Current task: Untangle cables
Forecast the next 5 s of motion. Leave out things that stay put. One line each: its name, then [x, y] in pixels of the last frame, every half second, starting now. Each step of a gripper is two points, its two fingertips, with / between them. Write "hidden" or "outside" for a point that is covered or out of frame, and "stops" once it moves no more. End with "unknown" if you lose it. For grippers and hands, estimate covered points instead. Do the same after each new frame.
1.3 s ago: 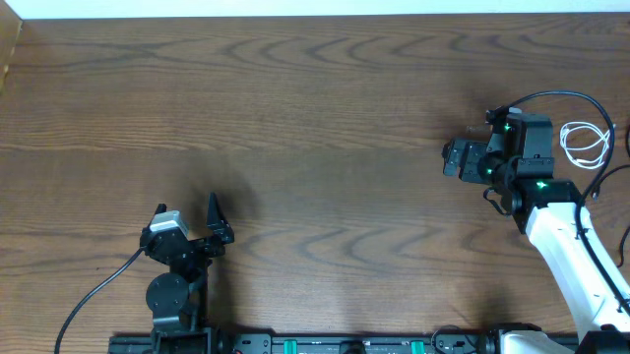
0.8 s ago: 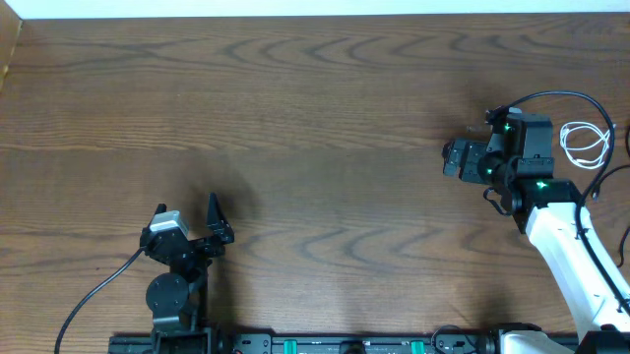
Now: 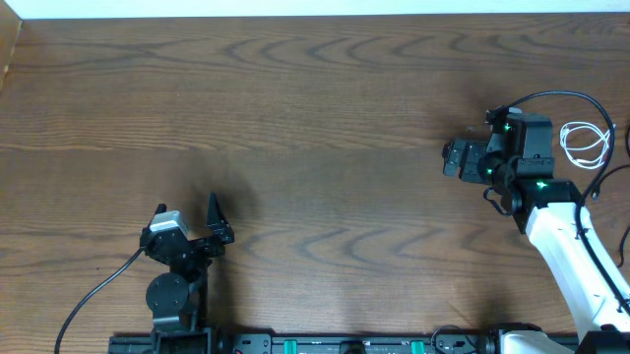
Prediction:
robot's left gripper: [166, 205]/[212, 196] [166, 205]/[212, 196] [166, 205]/[212, 196] [166, 206]/[212, 196] [166, 206]/[212, 196] [166, 206]/[212, 196] [166, 206]/[212, 196] [166, 206]/[212, 196] [166, 206]/[212, 196] [166, 205]/[213, 196] [195, 200]/[241, 199]
robot's right gripper: [445, 148]/[490, 155] [445, 148]/[490, 156] [445, 149]/[491, 156] [448, 169]/[493, 173] [456, 178]/[503, 178] [459, 191]/[506, 190] [460, 200]/[512, 195] stops

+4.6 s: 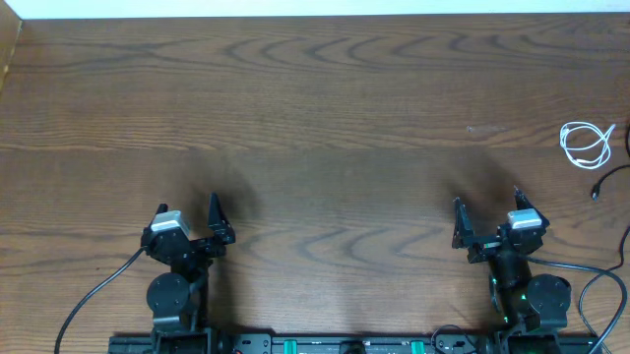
robot's left gripper: [167, 205]/[214, 196] [195, 200]/[242, 199] stops

